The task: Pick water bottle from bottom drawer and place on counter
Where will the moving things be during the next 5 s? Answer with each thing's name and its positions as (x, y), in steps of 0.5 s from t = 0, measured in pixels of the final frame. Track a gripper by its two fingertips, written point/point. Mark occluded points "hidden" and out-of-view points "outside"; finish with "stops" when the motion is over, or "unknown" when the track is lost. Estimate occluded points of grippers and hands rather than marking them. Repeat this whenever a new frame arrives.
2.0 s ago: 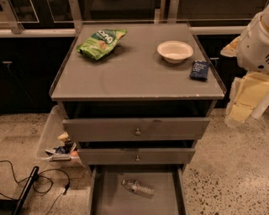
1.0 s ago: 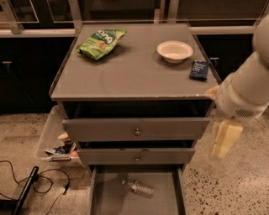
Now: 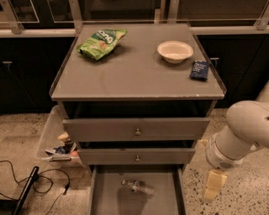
robot gripper: (199, 142)/(207, 200) (190, 150)/(194, 204) (180, 159)/(181, 208) (177, 163)/(176, 210) (173, 167)/(172, 212) (166, 171)/(164, 211) (158, 174)/(153, 209) (151, 177)/(146, 212) (148, 178)/(142, 212) (150, 173)/(144, 207) (153, 171)/(145, 204)

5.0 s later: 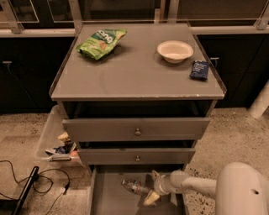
clear plastic water bottle: (138, 188) (138, 188) (138, 188) (138, 187) (138, 186) (138, 187) (137, 189) (140, 194) (144, 194) (144, 191) (144, 184)
robot gripper: (153, 171)/(145, 204) (151, 172)/(143, 204) (148, 172)/(141, 205) (145, 176)/(139, 199) (143, 181)/(140, 194) (143, 181)/(139, 195) (143, 184)/(140, 197) (146, 189)/(142, 203) (151, 189)/(146, 204) (152, 185)/(147, 201) (152, 177)/(148, 195)

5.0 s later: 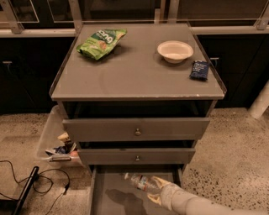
clear plastic water bottle: (144, 184) (150, 184) (151, 179) (153, 163) (168, 141) (180, 127) (185, 122) (180, 109) (170, 83) (160, 61) (152, 49)
robot gripper: (152, 177)/(148, 195) (158, 178)/(153, 195) (160, 173)/(154, 190) (162, 158)/(156, 174) (177, 136)/(170, 152) (191, 122)/(183, 140) (196, 117)/(187, 136) (191, 103)/(183, 123) (182, 73)/(175, 97) (173, 50)/(167, 76) (163, 38)/(159, 63)

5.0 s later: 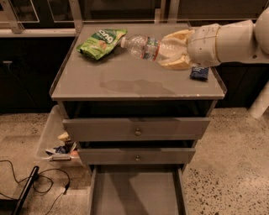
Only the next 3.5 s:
clear plastic water bottle: (152, 49) (149, 48) (143, 48) (140, 52) (138, 55) (137, 59) (135, 62) (136, 65)
robot gripper: (163, 38)/(159, 63) (159, 39)/(155, 60) (152, 41)/(151, 60) (148, 44)/(147, 62) (146, 47)/(145, 64) (144, 50)/(144, 67) (143, 52)/(143, 69) (142, 54)/(143, 72)

